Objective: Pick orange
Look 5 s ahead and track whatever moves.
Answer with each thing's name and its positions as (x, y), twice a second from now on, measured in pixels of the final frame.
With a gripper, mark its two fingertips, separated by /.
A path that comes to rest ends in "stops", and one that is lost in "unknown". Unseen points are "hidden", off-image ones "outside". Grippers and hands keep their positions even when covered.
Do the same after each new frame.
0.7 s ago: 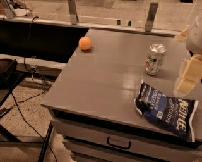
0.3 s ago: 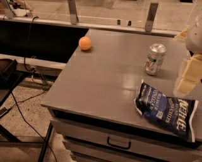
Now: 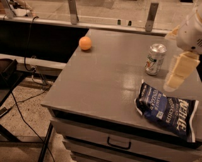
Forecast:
robot gripper with yellow fingers: (168, 89)/(166, 37) (151, 77)/(154, 33) (133, 65)/(143, 28) (118, 56)/(135, 25) (108, 53)/(126, 25) (98, 51)/(118, 25) (93, 48)/(113, 25) (89, 47)/(108, 25) (81, 47)/(99, 26) (77, 48)/(93, 29) (75, 50)/(90, 31)

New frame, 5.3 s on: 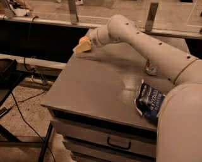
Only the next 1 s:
orange fruit: (85, 43) (85, 40) (86, 34)
robot gripper with yellow fingers: (74, 51)/(89, 32) (78, 46)/(85, 35) (80, 38)/(87, 29)

